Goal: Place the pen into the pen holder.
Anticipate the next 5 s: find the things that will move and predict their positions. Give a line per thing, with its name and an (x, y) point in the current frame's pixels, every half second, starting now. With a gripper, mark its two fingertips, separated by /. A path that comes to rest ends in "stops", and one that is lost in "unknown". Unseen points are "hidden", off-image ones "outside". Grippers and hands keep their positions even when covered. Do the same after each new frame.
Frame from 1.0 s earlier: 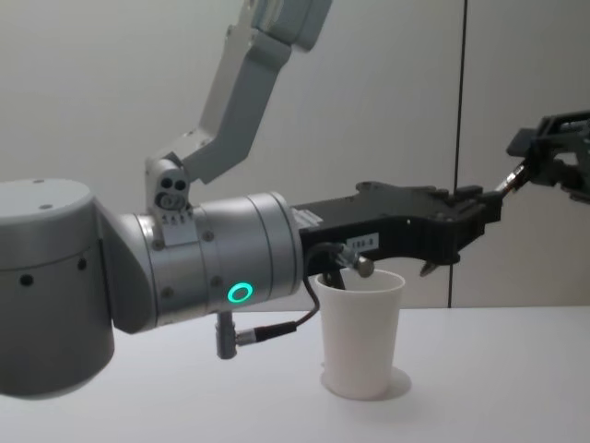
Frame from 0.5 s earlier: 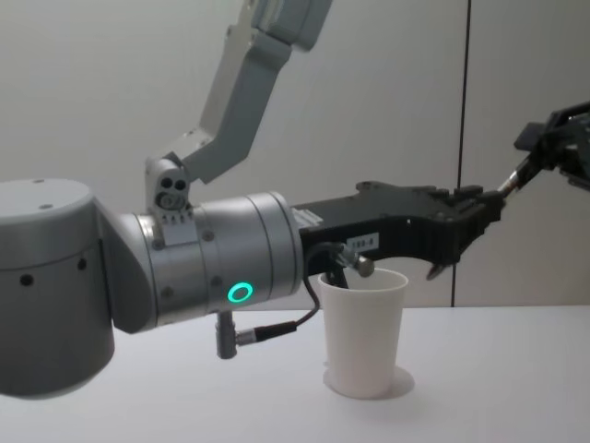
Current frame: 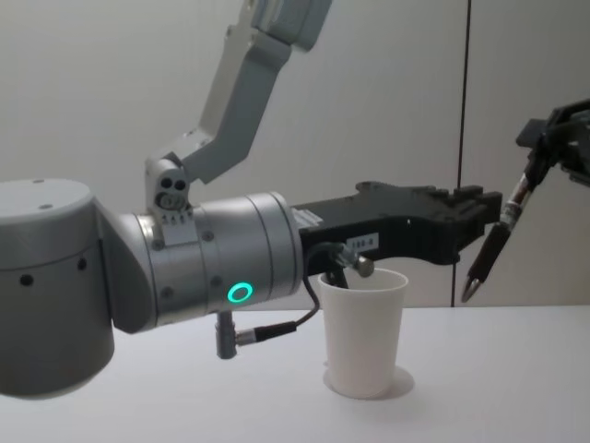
black and silver pen: (510, 216) (518, 216) (525, 207) (535, 192) (523, 180) (493, 177) (469, 183) (445, 189) (426, 189) (411, 192) (398, 200)
left gripper: (495, 205)/(478, 197) (517, 212)/(464, 192) (533, 219)/(451, 188) stops
right gripper: (543, 143)/(525, 135) (545, 145)/(528, 138) (552, 141)/(536, 134) (545, 126)/(539, 122) (514, 111)/(526, 113) (481, 112)/(492, 113) (457, 120)/(468, 122) (433, 129)/(444, 130) (415, 129)/(426, 130) (401, 133)/(412, 134) (388, 143)/(399, 143)

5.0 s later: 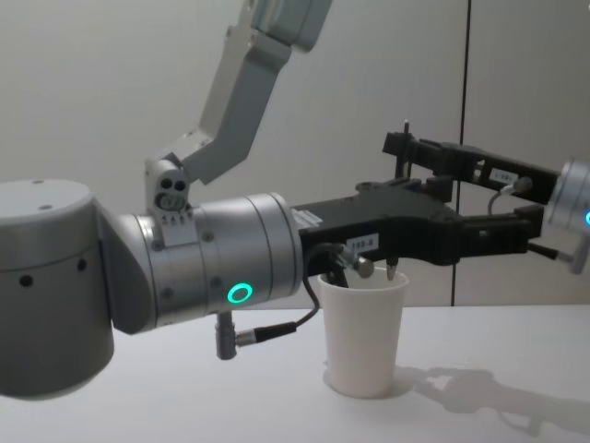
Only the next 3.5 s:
black and silver pen: (398, 200) (402, 269) (360, 307) (356, 308) stops
right gripper: (388, 143)/(399, 143) (370, 148)/(388, 148) (359, 149)/(388, 148) (373, 141)/(408, 141) (401, 135)/(437, 137) (448, 148)/(486, 150) (492, 162)/(534, 164) (510, 169)/(554, 171)

